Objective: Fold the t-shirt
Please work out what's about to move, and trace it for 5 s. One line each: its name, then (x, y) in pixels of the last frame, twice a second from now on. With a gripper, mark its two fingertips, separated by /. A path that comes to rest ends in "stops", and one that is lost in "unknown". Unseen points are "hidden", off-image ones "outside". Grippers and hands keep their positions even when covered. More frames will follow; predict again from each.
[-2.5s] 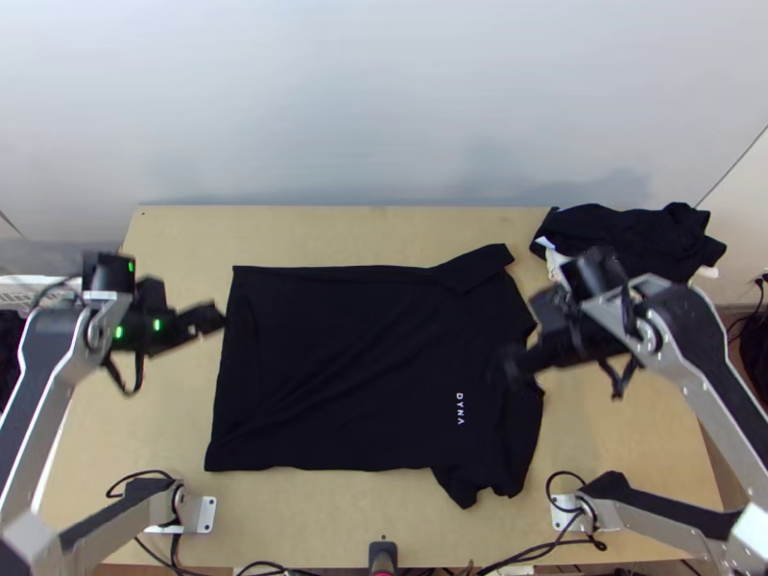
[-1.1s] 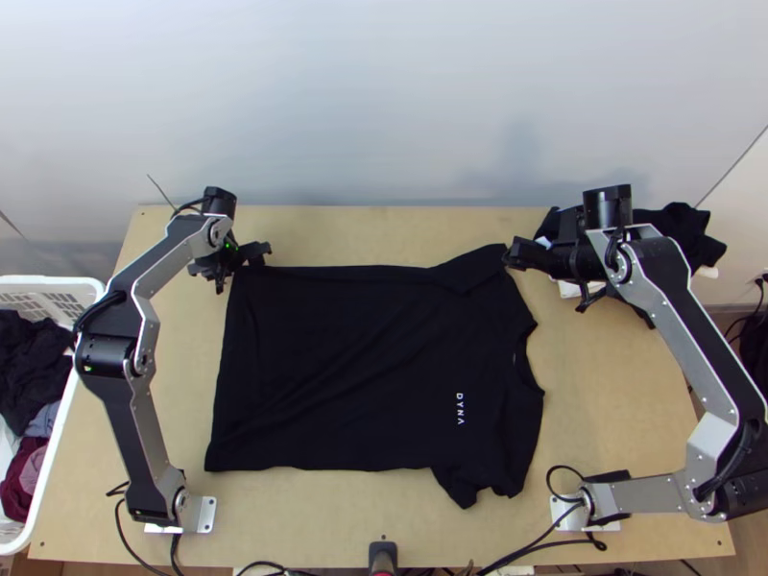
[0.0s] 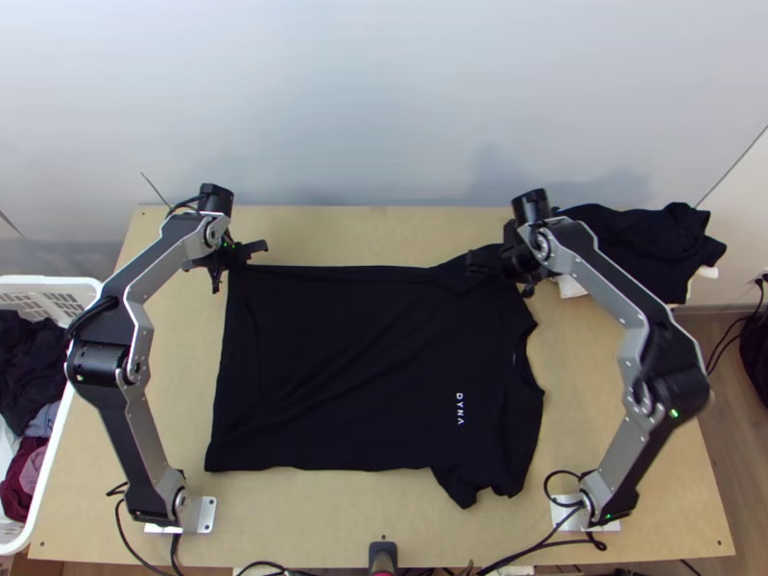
black DYNA t-shirt: (382, 371) (382, 371) (382, 370) (381, 369) (381, 368) (382, 377) (383, 385) (383, 392) stops
robot's left gripper: (233, 265)/(233, 265) (231, 264)/(231, 264) (231, 266)/(231, 266) (230, 268)/(230, 268) (221, 265)/(221, 265) (217, 271)/(217, 271) (218, 301)/(218, 301) (217, 333)/(217, 333) (218, 352)/(218, 352) (218, 371)/(218, 371) (199, 373)/(230, 365)
robot's right gripper: (467, 272)/(504, 277) (463, 273)/(498, 278) (456, 260)/(487, 264) (476, 254)/(476, 254) (485, 255)/(486, 255) (497, 272)/(497, 272) (499, 315)/(500, 315) (504, 358)/(504, 358) (503, 383)/(504, 383) (502, 390)/(502, 390) (489, 376)/(532, 367)

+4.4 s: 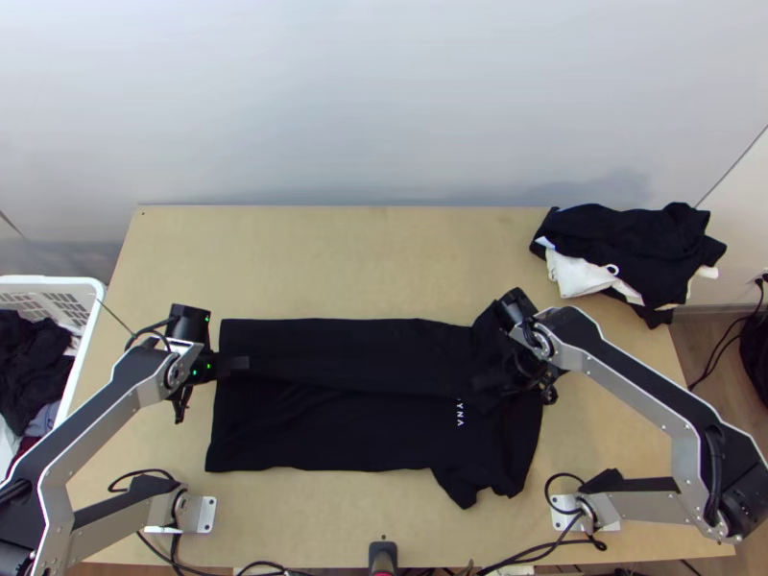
black DYNA t-shirt: (383, 397) (383, 397) (383, 397) (383, 397) (383, 397) (383, 397) (384, 397) (385, 396) (385, 396) (382, 390) (378, 378)
robot's left gripper: (218, 367)/(218, 367) (203, 371)/(226, 365) (200, 392)/(238, 386) (201, 426)/(238, 432) (207, 436)/(240, 445) (206, 442)/(234, 450) (229, 433)/(229, 433) (235, 419)/(235, 419) (237, 415)/(237, 415) (221, 406)/(221, 406) (203, 401)/(203, 401)
robot's right gripper: (503, 391)/(503, 391) (489, 381)/(530, 372) (490, 359)/(536, 352) (487, 365)/(533, 357) (484, 365)/(531, 355) (470, 377)/(516, 363) (478, 460)/(513, 424) (488, 498)/(516, 456) (492, 487)/(503, 471) (486, 458)/(486, 458) (489, 406)/(489, 406)

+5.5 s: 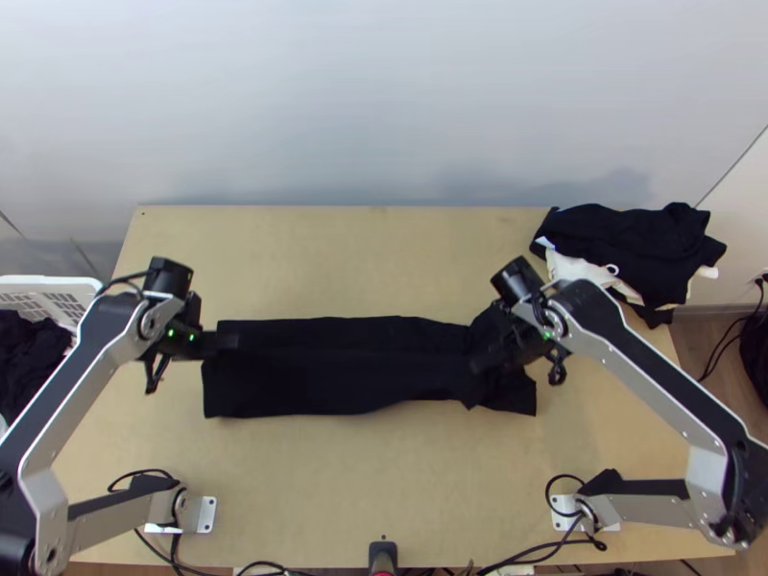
black DYNA t-shirt: (372, 364) (374, 354) (375, 348) (376, 347) (376, 347) (376, 347) (376, 347) (376, 346) (376, 340) (378, 332) (394, 328)
robot's left gripper: (211, 356)/(211, 356) (225, 317)/(225, 317) (237, 314)/(237, 314) (233, 309)/(246, 307) (198, 328)/(237, 320) (197, 342)/(236, 335) (210, 347)/(245, 342) (233, 346)/(248, 344) (244, 319)/(244, 319) (260, 277)/(260, 277) (311, 265)/(311, 265)
robot's right gripper: (498, 364)/(498, 364) (499, 332)/(500, 331) (499, 327)/(499, 327) (486, 314)/(514, 310) (478, 280)/(521, 278) (446, 305)/(491, 295) (437, 329)/(480, 315) (436, 332)/(480, 318) (423, 343)/(465, 327) (411, 363)/(448, 346) (417, 363)/(454, 349)

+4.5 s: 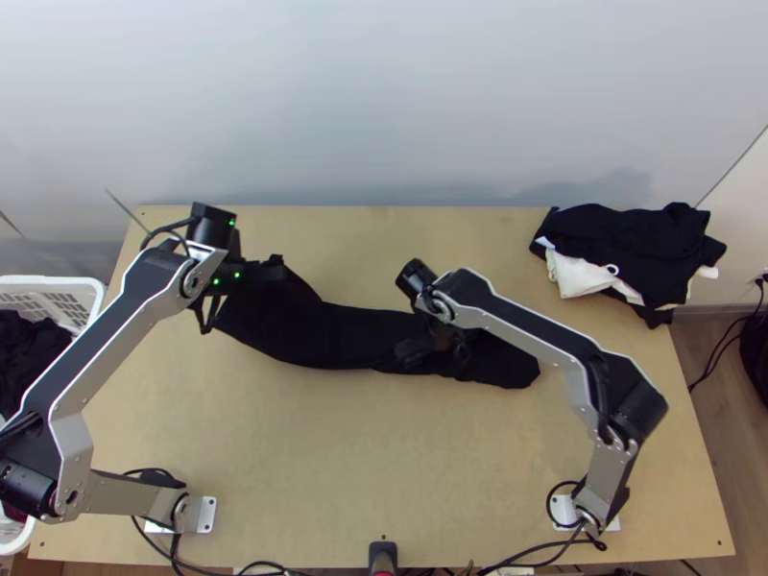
black DYNA t-shirt: (377, 332) (393, 328) (414, 326) (437, 331) (462, 335) stops
robot's left gripper: (258, 278)/(258, 278) (308, 266)/(308, 266) (352, 262)/(352, 262) (417, 276)/(417, 276) (488, 277)/(488, 277) (512, 299)/(517, 301) (476, 259)/(519, 271) (390, 240)/(435, 246) (350, 266)/(393, 271) stops
robot's right gripper: (411, 362)/(449, 344) (415, 366)/(453, 351) (452, 306)/(495, 302) (509, 266)/(554, 275) (532, 268)/(576, 282) (537, 272)/(581, 288) (530, 281)/(574, 294) (464, 257)/(508, 261) (420, 289)/(461, 285) (474, 320)/(517, 317) (511, 330)/(556, 330)

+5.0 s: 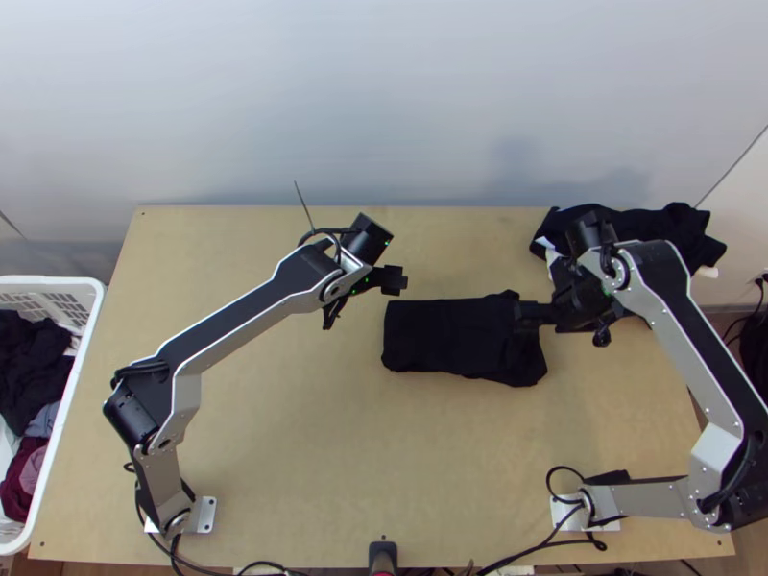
black DYNA t-shirt: (466, 338) (466, 338) (466, 338) (466, 338) (466, 338) (466, 335) (510, 290) (555, 246) (643, 206) (732, 192) (700, 202)
robot's left gripper: (348, 271)/(389, 276) (350, 269)/(390, 273) (332, 279)/(373, 284) (300, 287)/(342, 292) (289, 289)/(332, 292) (287, 289)/(330, 292) (286, 287)/(330, 290) (284, 283)/(328, 286) (278, 286)/(322, 288) (272, 291)/(316, 293) (260, 295)/(303, 296)
robot's right gripper: (511, 330)/(556, 330) (464, 326)/(510, 317) (448, 351)/(490, 325) (428, 382)/(461, 351) (429, 374)/(461, 346) (449, 347)/(456, 342) (457, 310)/(460, 309) (517, 237)/(521, 237) (677, 167)/(682, 169) outside (690, 172)/(694, 173)

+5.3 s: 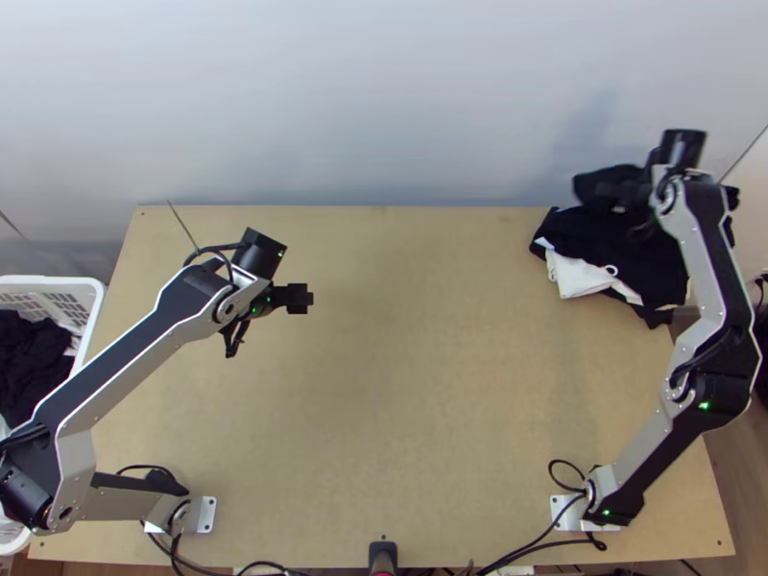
black DYNA t-shirt: (658, 202) (636, 223) (638, 223) (637, 227) (637, 239) (636, 250) (634, 244) stops
robot's left gripper: (252, 298)/(296, 297) (251, 298)/(295, 297) (251, 298)/(294, 297) (251, 298)/(294, 296) (245, 299)/(289, 297) (250, 296)/(293, 295) (245, 292)/(289, 290) (217, 271)/(266, 267) (152, 284)/(206, 280) (93, 351)/(153, 347) (136, 363)/(184, 357)
robot's right gripper: (632, 191)/(636, 192) (611, 231)/(615, 232) (622, 209)/(671, 221) (644, 158)/(696, 173) (631, 224)/(674, 235) (624, 270)/(666, 281) (640, 215)/(687, 226) (649, 164)/(705, 176) (595, 234)/(653, 243) (566, 330)/(621, 329) (562, 346)/(615, 346)

